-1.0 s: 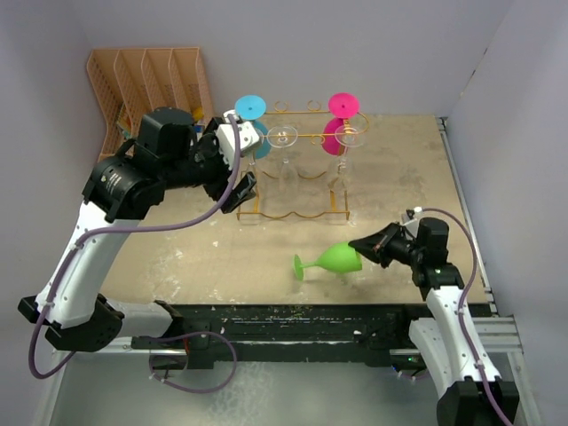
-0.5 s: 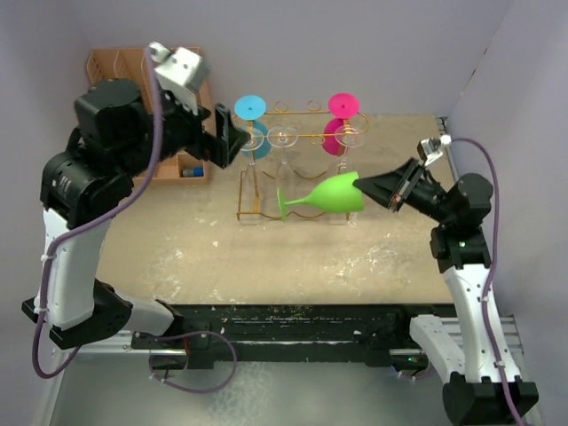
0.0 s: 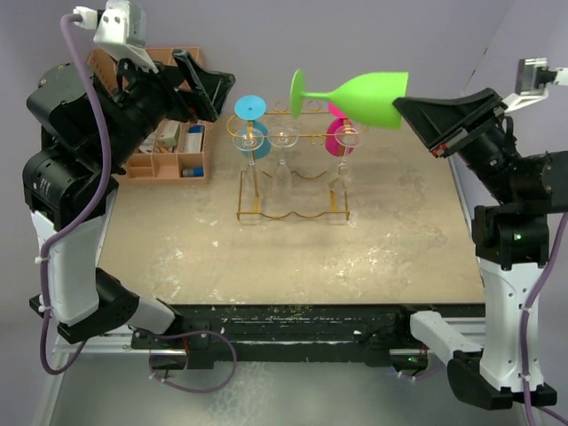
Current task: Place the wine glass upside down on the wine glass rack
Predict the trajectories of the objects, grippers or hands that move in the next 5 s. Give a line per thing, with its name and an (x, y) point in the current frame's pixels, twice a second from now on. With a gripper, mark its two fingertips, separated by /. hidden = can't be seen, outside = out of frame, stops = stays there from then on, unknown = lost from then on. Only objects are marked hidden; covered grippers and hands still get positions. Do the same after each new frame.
green plastic wine glass: (358, 99) (386, 69) (372, 80) (358, 80) (349, 87) (341, 95) (335, 120) (332, 161) (330, 158) (327, 157) (325, 160)
robot's left gripper: (191, 69)/(233, 76) (271, 81)/(298, 104) (281, 55)/(309, 89) (299, 66)/(313, 91) (305, 69)/(305, 70) (301, 63)/(301, 63) (303, 81)/(303, 81) (316, 113)/(316, 113) (316, 110)/(316, 110) (317, 109)/(317, 109) (317, 97)/(318, 113)
robot's right gripper: (399, 94)/(399, 94) (400, 74)/(401, 74) (397, 92)/(397, 92) (381, 96)/(382, 96) (370, 106)/(370, 106) (360, 126)/(365, 120) (354, 153)/(381, 122) (336, 114)/(344, 106) (325, 132)/(334, 122) (316, 129)/(318, 126) (316, 130)/(316, 129)

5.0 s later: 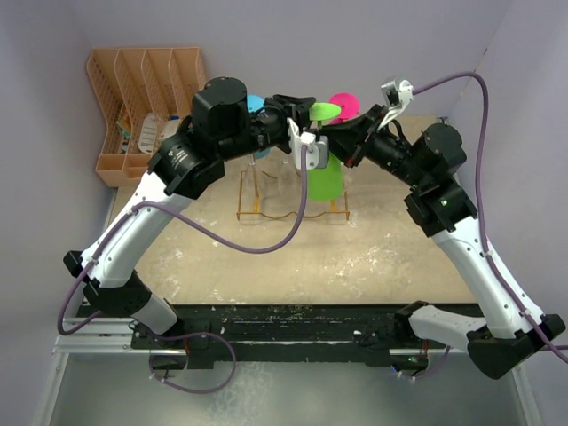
green plastic wine glass: (325, 160) (330, 169) (324, 192) (308, 193) (313, 182) (310, 174) (311, 173) (311, 172) (312, 170) (313, 167) (313, 165)
robot's left gripper: (317, 101)/(318, 112) (307, 89)/(310, 136) (197, 81)/(231, 122) (118, 56)/(178, 83) (113, 64)/(172, 87) (114, 73)/(171, 96) (121, 77)/(176, 101) (121, 78)/(176, 102) (123, 79)/(177, 103) (126, 81)/(179, 106) (141, 98)/(189, 124)
robot's right gripper: (316, 129)/(316, 129) (328, 138)/(329, 138) (325, 161)/(326, 161) (312, 166)/(312, 166) (316, 157)/(317, 156) (312, 149)/(313, 149) (314, 148)/(315, 148) (314, 149)/(315, 149) (314, 149)/(315, 149) (312, 153)/(318, 152) (312, 169)/(334, 165)

